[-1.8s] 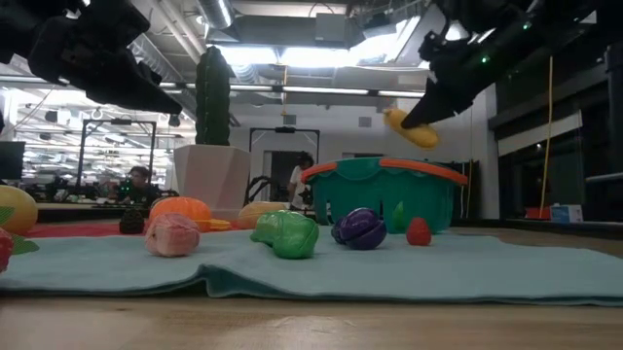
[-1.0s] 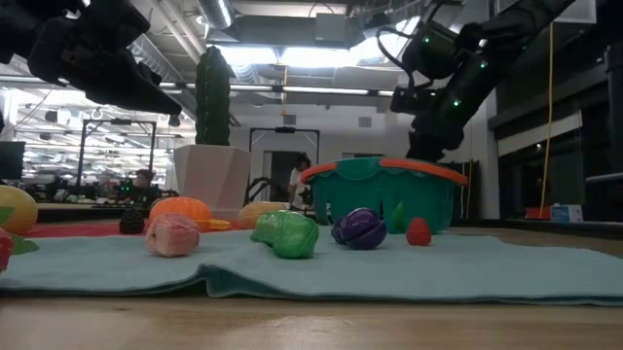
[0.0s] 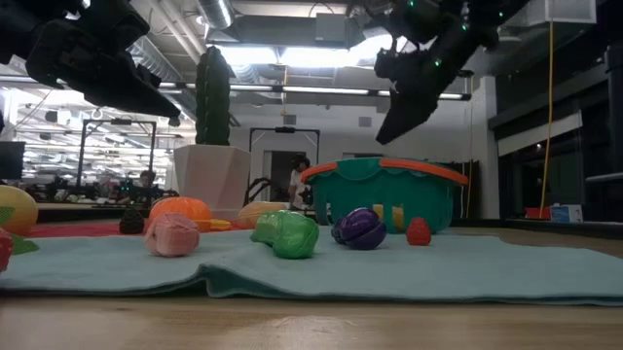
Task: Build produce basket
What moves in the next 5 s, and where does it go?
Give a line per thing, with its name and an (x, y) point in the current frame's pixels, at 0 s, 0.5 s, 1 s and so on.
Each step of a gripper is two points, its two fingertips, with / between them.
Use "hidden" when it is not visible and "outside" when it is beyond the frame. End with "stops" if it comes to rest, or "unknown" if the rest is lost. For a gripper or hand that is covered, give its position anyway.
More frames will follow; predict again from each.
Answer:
robot's right gripper: (378, 141)/(380, 143) (401, 131)/(399, 139) (413, 144)/(406, 153) (414, 203)/(409, 206) (419, 214)/(414, 216) (417, 206)/(410, 208) (419, 208)/(412, 207) (415, 222)/(408, 219) (417, 233)/(410, 229) (417, 236)/(410, 232) (415, 243)/(408, 238)

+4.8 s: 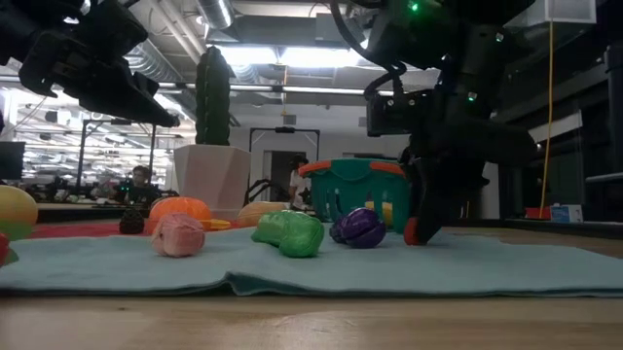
small red toy raspberry: (416, 232) (414, 228) (413, 224) (411, 205) (410, 165) (408, 124) (407, 110) (402, 119) (397, 131) (384, 148) (376, 149)
robot's right gripper: (416, 243)/(409, 238) (414, 242)/(409, 238) (415, 242)/(411, 239) (407, 213)/(404, 212) (403, 142)/(402, 144) (405, 123)/(404, 126) (407, 108)/(405, 113) (398, 120)/(400, 122) (390, 127)/(393, 128) (378, 151)/(379, 151) (373, 158)/(374, 159)

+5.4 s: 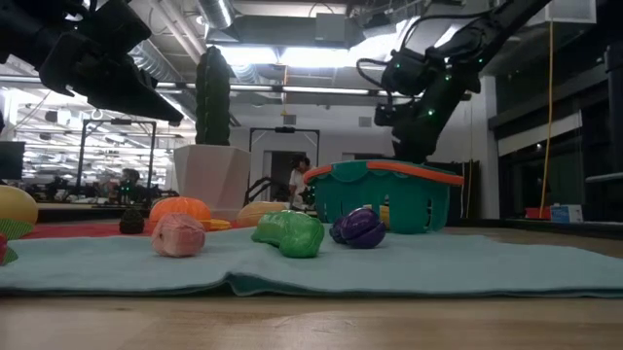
robot's left gripper: (180, 119)/(180, 119) (180, 119)/(180, 119) (180, 120)/(180, 120) (180, 120)/(180, 120) (180, 119)/(180, 119) (185, 120)/(178, 119) (187, 116)/(176, 111) (191, 113)/(185, 117) (200, 103)/(198, 106) (198, 115)/(190, 117) (180, 150)/(160, 154)
robot's right gripper: (386, 186)/(387, 186) (390, 192)/(390, 191) (385, 189)/(386, 189) (366, 160)/(369, 162) (356, 140)/(358, 143) (351, 127)/(352, 131) (347, 121)/(348, 125) stops

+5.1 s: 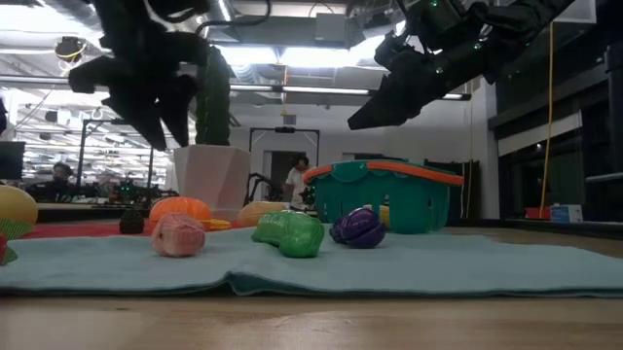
robot's left gripper: (184, 146)/(162, 150) (172, 177)/(137, 181) (180, 189)/(151, 194) (181, 193)/(153, 195) (182, 194)/(156, 196) (179, 198)/(152, 199) (170, 210)/(142, 212) (171, 212)/(143, 215) (183, 208)/(161, 214) (190, 205)/(171, 213) (193, 205)/(177, 212)

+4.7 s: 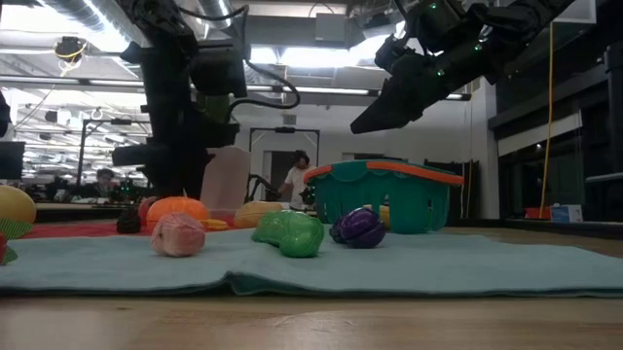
robot's left gripper: (194, 205)/(178, 212) (193, 205)/(176, 213) (197, 203)/(174, 214) (189, 179)/(166, 183) (178, 163)/(160, 165) (179, 163)/(162, 164) (159, 185)/(136, 190) (164, 194)/(144, 200) (170, 200)/(150, 206) (172, 199)/(153, 206) (168, 207)/(148, 215)

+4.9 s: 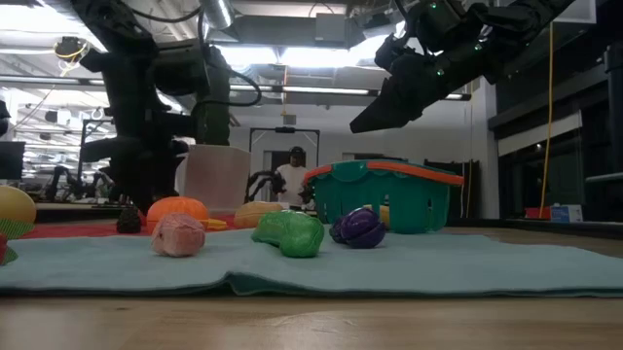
red toy strawberry: hidden hidden hidden hidden hidden hidden (176, 175) (183, 115) (197, 107) (216, 111) (236, 115)
robot's left gripper: (168, 207)/(148, 215) (163, 214)/(142, 222) (167, 212)/(148, 221) (164, 213)/(153, 219) (163, 215)/(154, 221) (162, 211)/(153, 216) (184, 175)/(177, 177) (189, 115)/(185, 112) (204, 102)/(199, 95) (207, 89)/(204, 82) (218, 105)/(221, 100)
robot's right gripper: (351, 127)/(351, 130) (351, 127)/(351, 130) (351, 127)/(351, 130) (351, 126)/(351, 130) (351, 126)/(351, 130) (351, 126)/(351, 129) (351, 127)/(351, 130) (363, 126)/(361, 131) (397, 98)/(390, 105) (415, 76)/(403, 88) (417, 75)/(404, 89)

